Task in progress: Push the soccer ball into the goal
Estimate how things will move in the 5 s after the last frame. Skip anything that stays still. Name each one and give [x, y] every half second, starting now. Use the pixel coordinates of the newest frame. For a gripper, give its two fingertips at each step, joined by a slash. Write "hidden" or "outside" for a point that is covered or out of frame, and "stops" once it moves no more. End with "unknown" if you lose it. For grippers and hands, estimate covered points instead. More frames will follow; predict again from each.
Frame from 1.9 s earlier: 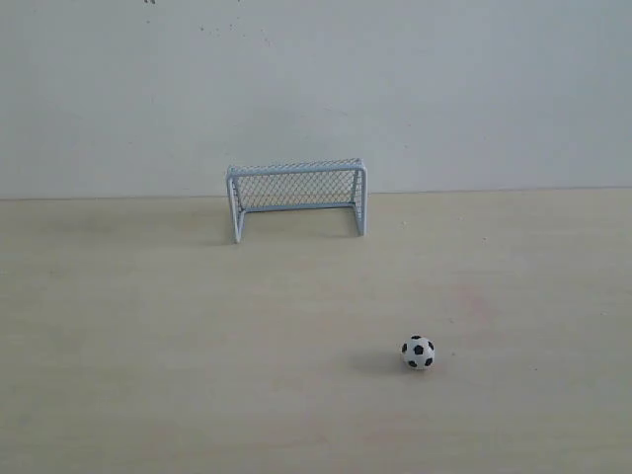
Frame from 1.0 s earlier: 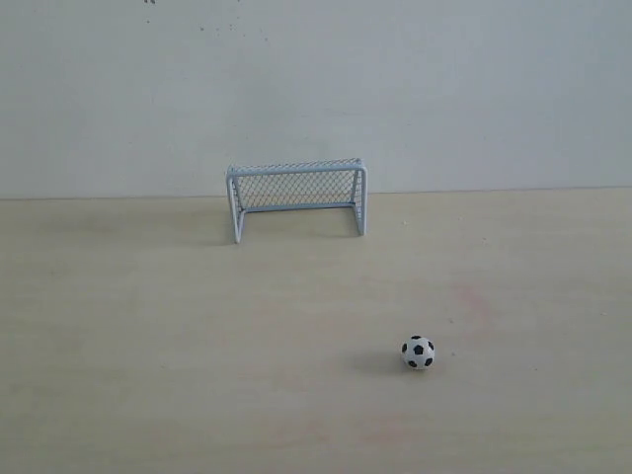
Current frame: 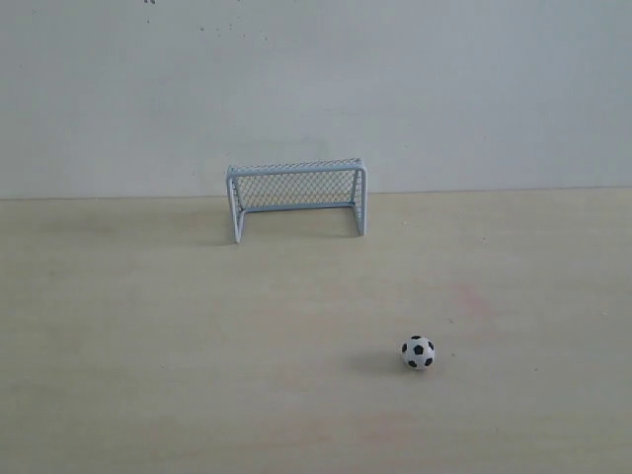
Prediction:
robot's right gripper: outside outside outside outside [593, 289]/[593, 289] [523, 336]/[523, 336] [506, 336]/[506, 335] [459, 367]/[458, 366] [452, 383]/[452, 383] [444, 381]/[444, 380] [442, 377]/[442, 376]

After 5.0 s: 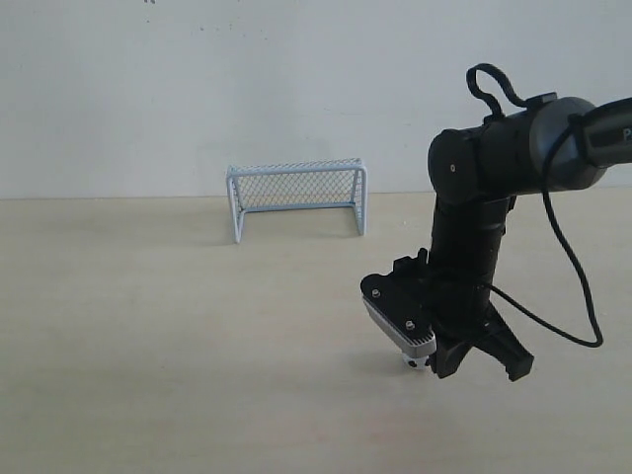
black and white soccer ball: [418, 353] [418, 353] [418, 353] [418, 353] [409, 342] [325, 260] [261, 215] [251, 223] [250, 228] stops
robot's right gripper: [442, 377]/[442, 376] [445, 375]/[444, 375] [443, 377]/[443, 377] [441, 377]/[441, 376] [457, 395]/[457, 395] [369, 211]/[369, 211] [459, 266]/[459, 266] [520, 147]/[521, 147] [600, 222]/[600, 221] outside outside

